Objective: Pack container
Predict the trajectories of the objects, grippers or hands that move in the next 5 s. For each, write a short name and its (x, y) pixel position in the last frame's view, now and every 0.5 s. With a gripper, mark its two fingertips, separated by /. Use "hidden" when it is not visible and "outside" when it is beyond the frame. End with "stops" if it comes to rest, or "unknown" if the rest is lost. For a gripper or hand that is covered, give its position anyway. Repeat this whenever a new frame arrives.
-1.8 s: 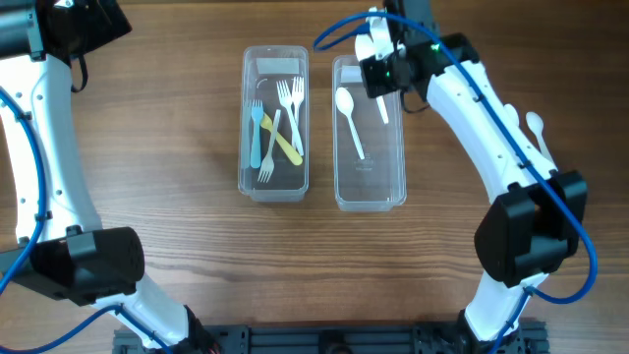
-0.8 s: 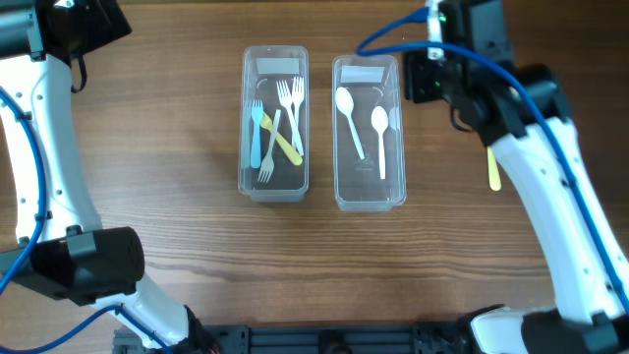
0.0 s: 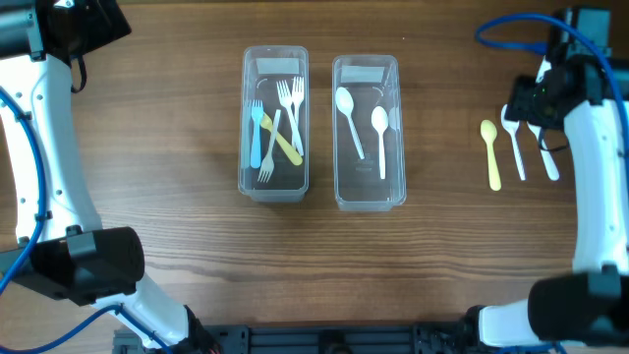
yellow plastic spoon: (491, 152) (491, 152) (491, 152) (478, 153) stops
white plastic spoon: (514, 135) (514, 135) (514, 135) (514, 135) (514, 135) (514, 135) (514, 135) (514, 135) (514, 135) (516, 133) (498, 131)
robot's right gripper: (517, 107)/(552, 113) (470, 160)/(497, 162) (478, 149)/(502, 150) (484, 151)/(484, 152) (472, 123)/(500, 124) (475, 125)/(495, 126) (474, 127)/(496, 128) (515, 134)/(537, 135) (508, 144)/(527, 144) (510, 144)/(519, 143) (534, 93)/(535, 93)

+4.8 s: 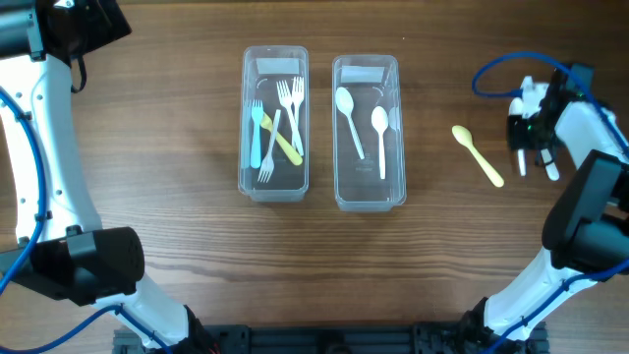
yellow plastic spoon: (476, 153) hidden hidden hidden hidden (476, 153) (476, 153) (475, 151) (476, 102) (421, 94) (379, 111)
white plastic spoon: (518, 130) (469, 133) (420, 137) (371, 141) (371, 141) (371, 141) (371, 141) (371, 141) (371, 141) (371, 141) (366, 136)
robot's right gripper: (519, 137)/(520, 137) (459, 41)/(460, 41) (358, 90)/(359, 89) (349, 110)/(370, 103) (433, 40)/(463, 36) (456, 131)/(484, 126) (452, 145)/(473, 140) (457, 138)/(469, 135) (466, 82)/(478, 80) (381, 63)/(393, 60) (364, 88)/(376, 86)

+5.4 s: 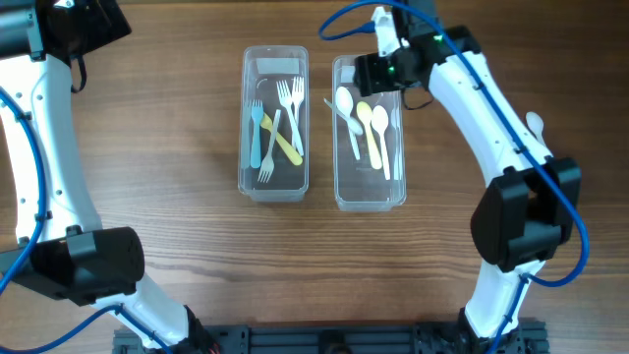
white plastic spoon: (347, 120) (357, 130) stops
white spoon with wide handle: (542, 144) (542, 144) (540, 144) (539, 144) (515, 125) (476, 87) (423, 57) (366, 91) (357, 113) stops
robot's right gripper: (357, 80)/(389, 74) (527, 95)/(568, 102) (550, 135)/(586, 140) (523, 148)/(551, 147) (515, 138)/(516, 138) (480, 72)/(482, 72) (388, 59)/(390, 58) (364, 94)/(366, 93) (339, 86)/(381, 76) outside (354, 3)/outside

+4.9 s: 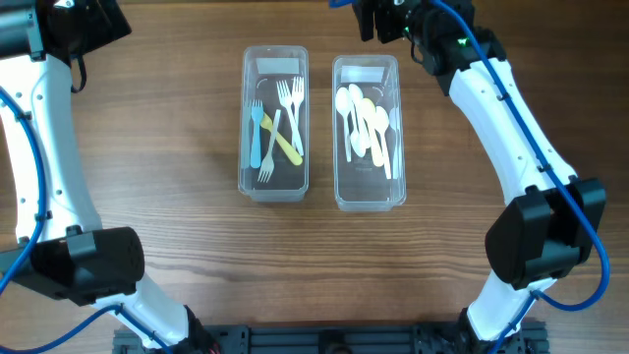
robot's right gripper: (353, 3)/outside outside (476, 155)/(563, 114) (440, 179)/(505, 157) (440, 179)/(499, 164) (434, 185)/(491, 170) (432, 188)/(488, 172) stops

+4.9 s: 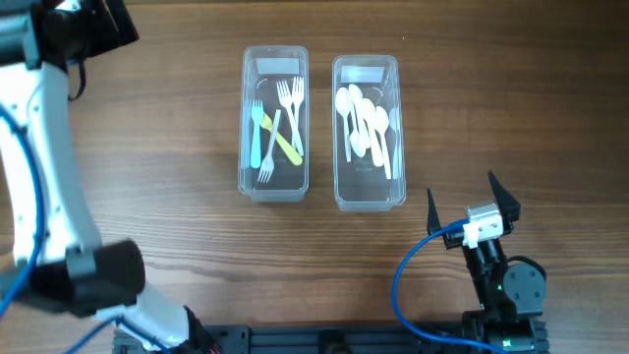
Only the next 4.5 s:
robot's left gripper: (68, 40)/(126, 21) (7, 123)/(93, 102) (90, 181)/(157, 171) (137, 179)/(190, 172) (148, 190)/(197, 183) (154, 193)/(202, 187) (150, 190)/(205, 191) stops

